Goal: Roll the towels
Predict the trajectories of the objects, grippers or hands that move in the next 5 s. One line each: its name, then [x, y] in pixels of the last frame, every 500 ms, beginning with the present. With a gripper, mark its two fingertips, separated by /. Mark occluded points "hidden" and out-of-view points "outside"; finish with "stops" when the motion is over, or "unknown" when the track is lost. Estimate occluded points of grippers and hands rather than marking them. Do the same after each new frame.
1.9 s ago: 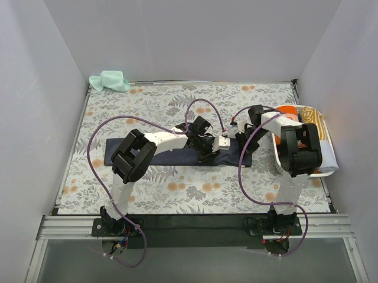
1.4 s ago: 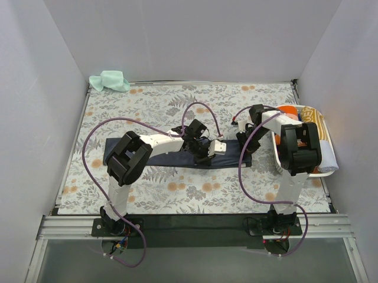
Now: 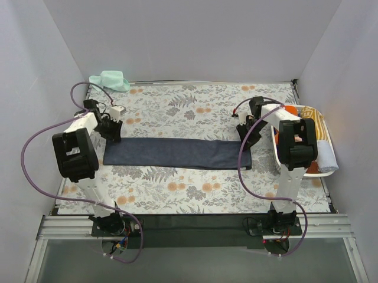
dark blue towel: [178, 153] [175, 146] [176, 146] [177, 146] [178, 146] [178, 146] [179, 146] [180, 147] [177, 147] [172, 147] [169, 147]
robot's left gripper: [118, 139]/[121, 141] [109, 133]/[113, 134] [107, 131]/[111, 133] [106, 153]/[110, 154] [108, 158]/[112, 160] [113, 151]/[118, 153] [110, 142]/[117, 146] [110, 142]/[117, 145] [109, 138]/[120, 143] [109, 137]/[123, 142] [109, 139]/[124, 143]
robot's right gripper: [243, 150]/[246, 149] [242, 145]/[245, 144] [241, 133]/[245, 131] [240, 154]/[243, 153] [244, 151]/[247, 150] [247, 138]/[253, 136] [249, 147]/[255, 146] [252, 150]/[253, 149] [250, 138]/[251, 138] [215, 140]/[216, 140] [204, 148]/[205, 147]

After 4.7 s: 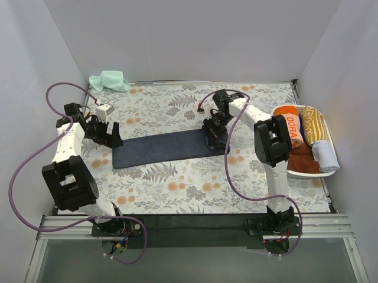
robot's left gripper: [109, 138]/[123, 143] [109, 139]/[124, 144] [109, 139]/[124, 144] [115, 143]/[127, 148] [118, 144]/[129, 148] [120, 144]/[131, 149] [119, 144]/[131, 149] [119, 144]/[132, 150] [121, 147]/[129, 150] [127, 155]/[130, 156] [136, 127]/[139, 129]
robot's right gripper: [209, 145]/[210, 145] [202, 148]/[203, 148] [197, 148]/[200, 147] [207, 139]/[208, 139] [202, 157]/[203, 157] [203, 145]/[205, 143] [201, 150]/[204, 148] [197, 154]/[201, 152] [197, 149]/[199, 148] [214, 142]/[216, 141] [209, 167]/[210, 166]

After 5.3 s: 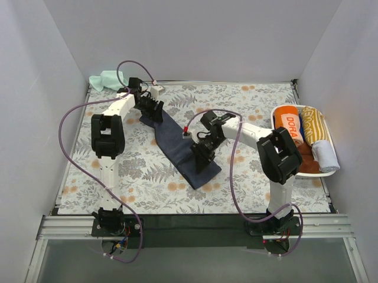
dark blue towel: [181, 148] [181, 148] [181, 149] [183, 150] [188, 144] [188, 143] [189, 143] [189, 143] [188, 146] [187, 151] [187, 150]
robot's left gripper: [156, 117]/[162, 121] [147, 117]/[155, 120] [164, 127]/[169, 129] [184, 118]/[188, 121] [192, 113]/[200, 123] [155, 95]/[166, 109] [172, 171]/[169, 185] [182, 184]/[179, 192] [183, 185]/[182, 187] [181, 197]/[180, 199] [183, 180]/[183, 182]
robot's right gripper: [197, 172]/[198, 170] [207, 167]/[209, 165] [206, 176]/[207, 175] [197, 180]/[199, 179] [197, 171]/[199, 169] [196, 165]/[198, 164] [199, 165]/[201, 164] [192, 166]/[193, 165] [192, 177]/[193, 176] [192, 167]/[193, 165] [194, 171]/[195, 170]

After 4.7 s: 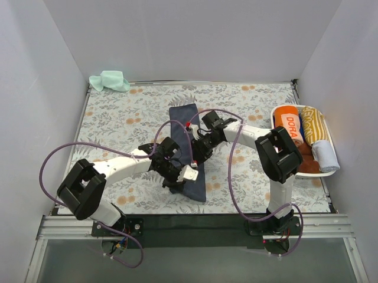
robot's left gripper: [183, 189]/[183, 191] [182, 176]/[182, 178] [182, 172]/[182, 174] [181, 171]/[181, 173] [174, 166]/[174, 171] [168, 156]/[167, 174] [179, 174]/[175, 186] [180, 182]/[179, 186] [181, 190]/[180, 191] [182, 188]/[182, 188] [181, 186]/[181, 187]
robot's right gripper: [192, 167]/[194, 165] [194, 171]/[195, 170] [196, 165]/[199, 162] [195, 168]/[198, 164] [196, 177]/[197, 176] [194, 173]/[194, 172] [192, 173]/[193, 172] [195, 172]/[197, 169] [215, 153]/[223, 138] [209, 179]/[210, 161] [188, 195]/[187, 178]

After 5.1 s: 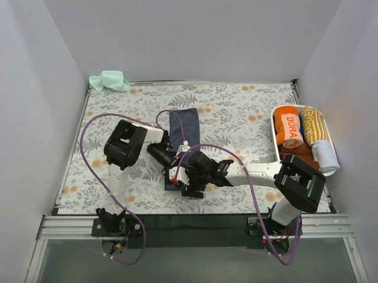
robot's left gripper: [180, 186]/[180, 186] [176, 175]/[175, 177] [158, 155]/[160, 163] [175, 177]/[172, 189] [181, 181]/[179, 188] [184, 189]/[182, 192] [184, 186]/[183, 188] [184, 185]/[183, 186] [183, 184]/[183, 185] [177, 177]/[176, 178] [158, 154]/[159, 159]
robot's right gripper: [189, 194]/[188, 180] [188, 186]/[188, 185] [188, 186]/[188, 185] [187, 185]/[187, 185] [187, 184]/[188, 184] [196, 168]/[198, 167] [215, 161]/[218, 153] [196, 183]/[196, 169] [193, 184]/[193, 180] [193, 184]/[192, 182] [191, 184]/[191, 183]

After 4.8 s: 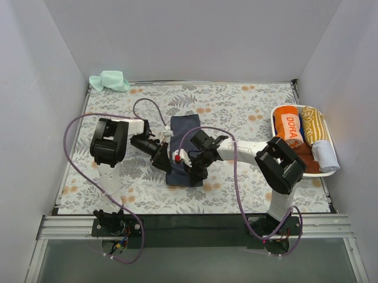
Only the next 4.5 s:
robot's left gripper: [171, 169]/[171, 171] [158, 158]/[160, 172] [179, 170]/[176, 185] [185, 181]/[184, 184] [186, 180]/[185, 182] [186, 179]/[186, 179] [184, 178]/[184, 178] [151, 153]/[154, 162] [175, 169]/[172, 189] [185, 177]/[184, 181]
robot's right gripper: [191, 184]/[191, 183] [191, 184]/[190, 184] [192, 184]/[192, 184] [194, 182]/[196, 181] [219, 161]/[224, 153] [200, 181]/[201, 167] [193, 179]/[193, 177] [191, 181]/[191, 179] [189, 181]/[189, 181] [190, 182]/[190, 182]

